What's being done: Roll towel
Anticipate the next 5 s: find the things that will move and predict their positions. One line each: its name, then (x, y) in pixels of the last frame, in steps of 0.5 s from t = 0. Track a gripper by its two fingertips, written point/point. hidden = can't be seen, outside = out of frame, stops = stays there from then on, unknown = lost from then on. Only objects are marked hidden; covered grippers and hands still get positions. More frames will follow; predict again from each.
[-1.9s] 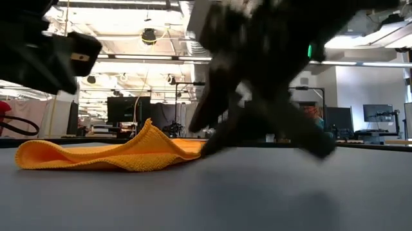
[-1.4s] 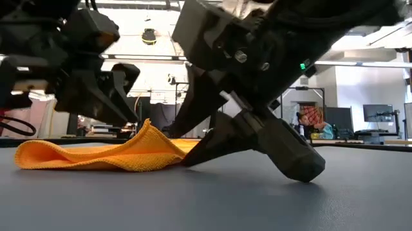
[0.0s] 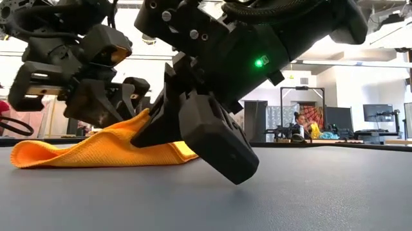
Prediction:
orange towel: (116, 149) (117, 156) (116, 160) (116, 160) (116, 160) (124, 160) (133, 155) (141, 141) (147, 135) stops
left gripper: (122, 127)/(135, 122) (84, 138)/(104, 135) (13, 162)/(42, 155) (0, 148)/(39, 139) (0, 160)/(51, 148) (30, 173)/(40, 164) (33, 154)/(44, 143) (70, 120)/(77, 113) (103, 105)/(107, 98) (108, 107)/(113, 101) (106, 109)/(110, 102)
right gripper: (132, 143)/(149, 116) (148, 169)/(161, 146) (162, 172)/(174, 153) (162, 172)/(174, 153) (164, 172)/(175, 153) (164, 173)/(175, 155) (194, 161)/(201, 148) (170, 129)/(177, 120) (146, 115)/(155, 108) (155, 126)/(164, 119) (176, 141)/(184, 133)

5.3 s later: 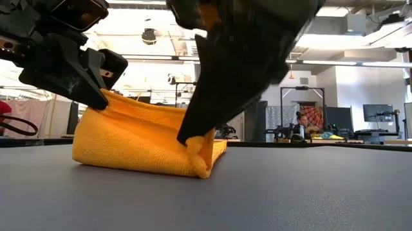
orange towel: (145, 137) (144, 137) (142, 137) (130, 137) (126, 142) (127, 144) (127, 145) (126, 146) (126, 145) (127, 141) (129, 139)
left gripper: (104, 109)/(108, 102) (93, 109)/(98, 102) (82, 109)/(87, 101) (48, 108)/(55, 100) (42, 112)/(50, 103) (48, 113)/(56, 103) (53, 113)/(61, 104) stops
right gripper: (182, 142)/(189, 134) (171, 131)/(179, 124) (161, 120)/(168, 114) (135, 129)/(144, 122) (149, 158)/(158, 148) (159, 161)/(167, 153) (161, 161)/(169, 154) (140, 155)/(149, 149) (136, 176)/(146, 164) (140, 169)/(151, 156) (142, 158)/(156, 142)

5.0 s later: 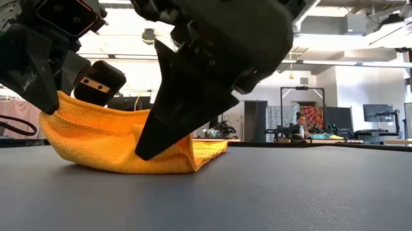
left gripper: (51, 114)/(59, 105) (51, 114)/(59, 105) (51, 114)/(59, 105) (48, 117)/(56, 108) (47, 118)/(56, 109) (46, 117)/(54, 109) (48, 118)/(56, 109) (48, 118)/(56, 110) (46, 119)/(54, 111) (44, 119)/(52, 111) (42, 119)/(51, 111)
right gripper: (142, 158)/(156, 142) (144, 140)/(156, 128) (145, 167)/(158, 150) (144, 174)/(159, 155) (144, 169)/(157, 153) (139, 159)/(151, 146) (147, 161)/(157, 149) (153, 152)/(161, 141) (155, 125)/(163, 117) (156, 120)/(165, 116) (158, 124)/(167, 121)

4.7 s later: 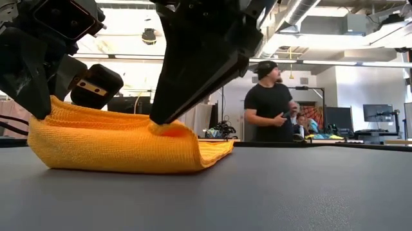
orange towel: (125, 141) (125, 141) (125, 141) (124, 146) (120, 135) (110, 127) (99, 136) (94, 155) (94, 158) stops
left gripper: (42, 119)/(51, 111) (42, 119)/(51, 111) (42, 119)/(51, 111) (42, 119)/(50, 111) (20, 117)/(30, 108) (3, 119)/(8, 110) (0, 134)/(0, 125) (0, 151)/(0, 141) stops
right gripper: (156, 123)/(165, 121) (160, 124)/(167, 121) (172, 129)/(178, 125) (175, 144)/(182, 139) (182, 134)/(190, 130) (175, 119)/(185, 116) (164, 115)/(175, 112) (118, 129)/(134, 124) (61, 139)/(80, 131) (75, 137)/(90, 130) (86, 140)/(100, 134)

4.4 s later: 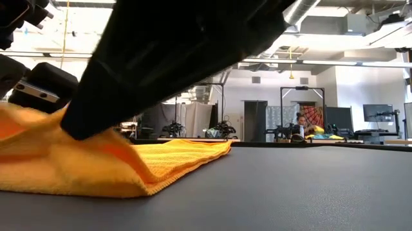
orange towel: (93, 158) (92, 160) (92, 162) (91, 164) (93, 169) (94, 173) (94, 163) (90, 167) (91, 172) (97, 169) (103, 165)
left gripper: (0, 153)/(0, 143) (0, 152)/(0, 142) (0, 151)/(0, 142) (0, 151)/(0, 141) (0, 151)/(0, 141) (0, 151)/(0, 141) (0, 132)/(0, 123) (0, 136)/(0, 127) (0, 143)/(0, 134) (0, 135)/(0, 127) (0, 127)/(0, 120)
right gripper: (73, 136)/(88, 130) (84, 139)/(98, 133) (95, 142)/(108, 136) (106, 146)/(118, 140) (73, 193)/(90, 183) (52, 225)/(71, 214) (88, 185)/(102, 178) (73, 195)/(93, 186) (77, 208)/(98, 199) (116, 197)/(133, 191) (156, 186)/(168, 183)

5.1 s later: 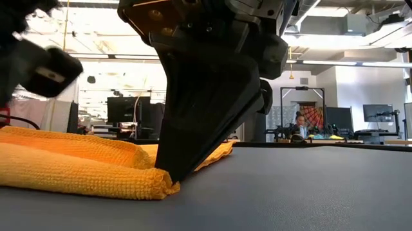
left gripper: (0, 125)/(0, 119) (0, 139)/(3, 132) (0, 153)/(6, 146) (0, 163)/(7, 157) (0, 161)/(2, 155) (0, 161)/(0, 155) (0, 163)/(0, 156) (0, 164)/(0, 158) (0, 165)/(0, 159) (0, 167)/(0, 160) (0, 160)/(0, 152)
right gripper: (164, 184)/(175, 181) (164, 185)/(175, 181) (163, 186)/(176, 182) (143, 178)/(157, 175) (41, 138)/(66, 139) (27, 139)/(51, 140) (72, 168)/(89, 164) (102, 187)/(116, 179) (107, 191)/(126, 180) (113, 196)/(136, 181) (114, 190)/(144, 177)

